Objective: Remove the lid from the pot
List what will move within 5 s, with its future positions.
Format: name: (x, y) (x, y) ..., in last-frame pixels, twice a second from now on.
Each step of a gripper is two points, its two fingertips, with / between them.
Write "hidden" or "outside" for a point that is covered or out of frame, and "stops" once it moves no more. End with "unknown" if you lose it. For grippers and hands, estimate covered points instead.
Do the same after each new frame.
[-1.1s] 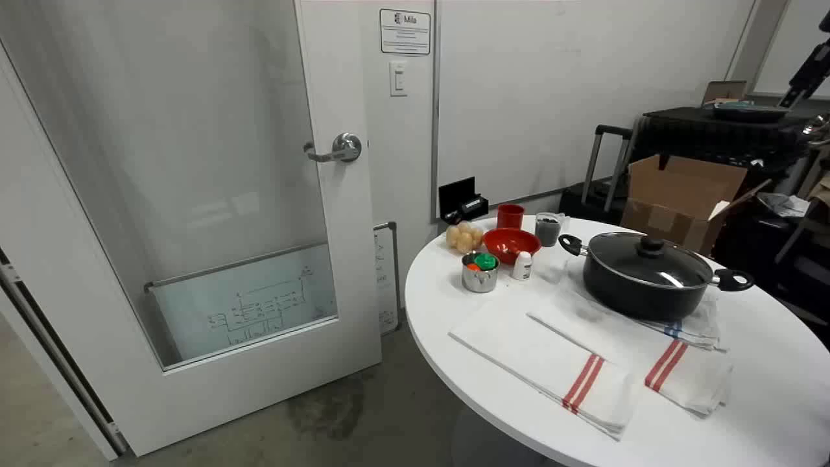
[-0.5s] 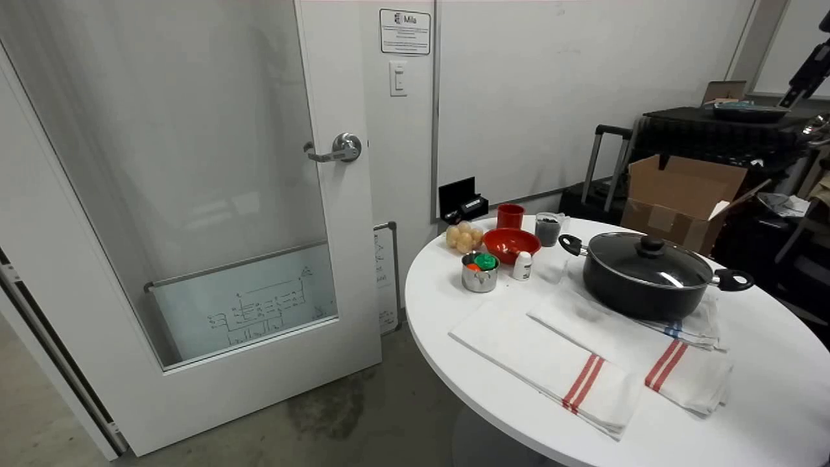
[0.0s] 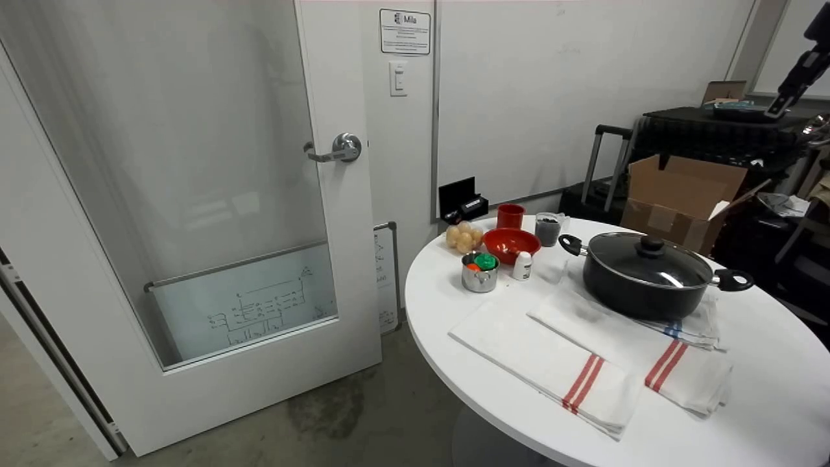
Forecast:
gripper: (784, 105)/(770, 116) (732, 133)/(726, 140) (700, 160)/(697, 164) (672, 186)/(670, 191) (666, 207)/(666, 214) (664, 219)/(664, 229) (658, 231)/(658, 242) (655, 235)/(653, 247) stops

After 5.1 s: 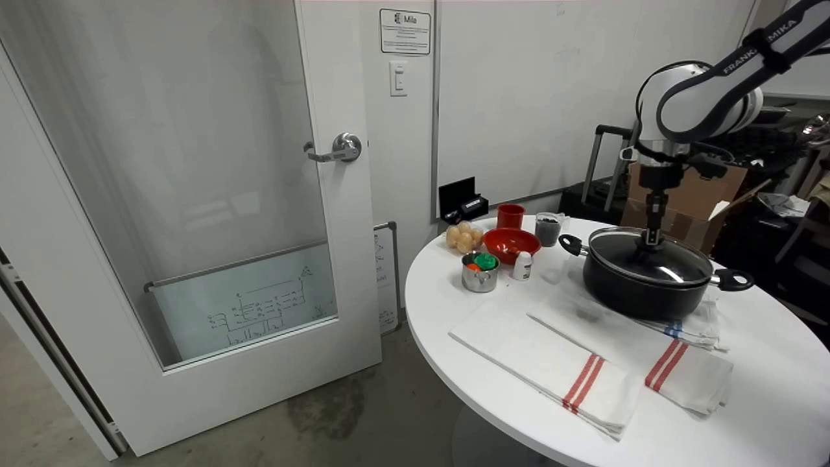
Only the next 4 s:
glass pot lid: (650, 254) (651, 232) (639, 223) (615, 247) (590, 272) (572, 293) (567, 310) (562, 326) (559, 336)
gripper: (653, 238)/(652, 244) (654, 216)/(654, 222) (639, 206)/(643, 213) (611, 210)/(619, 217) (580, 241)/(592, 248) (562, 274)/(576, 283) (553, 294)/(567, 305) (551, 312)/(567, 324) (549, 309)/(570, 325)

